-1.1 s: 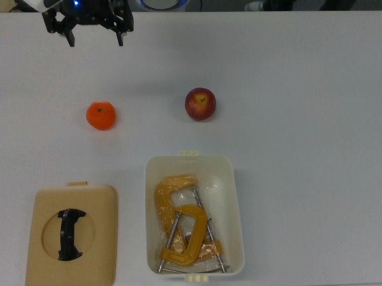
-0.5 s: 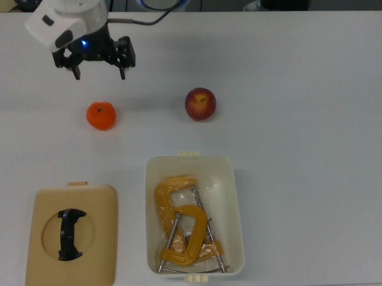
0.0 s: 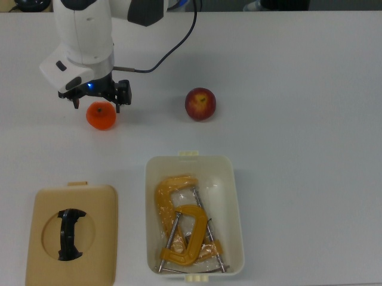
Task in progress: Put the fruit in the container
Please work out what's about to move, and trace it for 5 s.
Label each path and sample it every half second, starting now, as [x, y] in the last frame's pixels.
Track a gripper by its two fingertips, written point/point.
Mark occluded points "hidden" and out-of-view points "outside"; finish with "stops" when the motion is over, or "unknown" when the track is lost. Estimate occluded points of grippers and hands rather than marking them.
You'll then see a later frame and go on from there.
orange mandarin: [101, 116] [101, 116] [98, 117] [97, 118] [141, 140] [175, 184] [181, 195] stops
gripper: [80, 107]/[118, 111] [83, 113]/[118, 118] [86, 115]/[114, 120] [80, 116]/[111, 124] [123, 131]/[155, 142] [164, 166]/[194, 184] [151, 145]/[189, 162] [171, 110]/[207, 118] [183, 111]/[216, 117] [188, 109]/[219, 114] [183, 108]/[213, 114]

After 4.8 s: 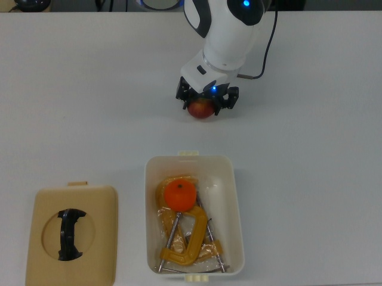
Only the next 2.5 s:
red apple: [201, 102] [189, 115] [175, 140] [164, 183] [165, 189] [165, 189]
gripper: [188, 108]/[216, 113] [171, 112]/[206, 121] [152, 144]/[181, 163] [148, 155]/[179, 178] [138, 118]/[175, 135] [72, 54]/[117, 56]

